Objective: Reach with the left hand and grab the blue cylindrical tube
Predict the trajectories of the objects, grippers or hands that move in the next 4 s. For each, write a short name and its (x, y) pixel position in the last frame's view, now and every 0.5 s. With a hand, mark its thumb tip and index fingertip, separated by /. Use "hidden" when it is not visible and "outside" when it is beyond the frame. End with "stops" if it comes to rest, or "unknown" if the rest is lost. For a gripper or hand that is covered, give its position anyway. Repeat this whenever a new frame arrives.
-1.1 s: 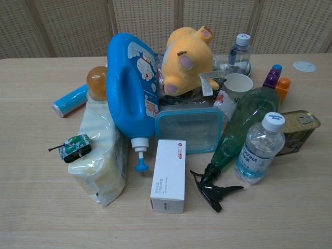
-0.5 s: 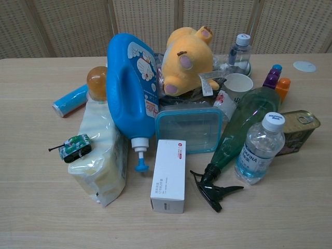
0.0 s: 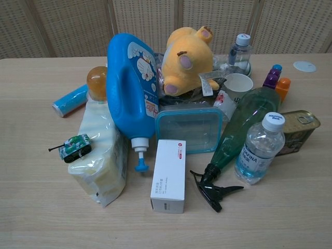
blue cylindrical tube: (81, 96) (81, 96) (81, 96) (81, 96) (82, 96) (83, 95) (84, 95) (84, 90) (82, 65)
left robot hand: outside (20, 80)/(14, 34) (59, 93)/(52, 54) (72, 102)/(63, 64) (79, 108)/(71, 70) (81, 111)/(74, 80) (79, 112)/(74, 91) (80, 104)/(74, 86) (78, 73)/(72, 54)

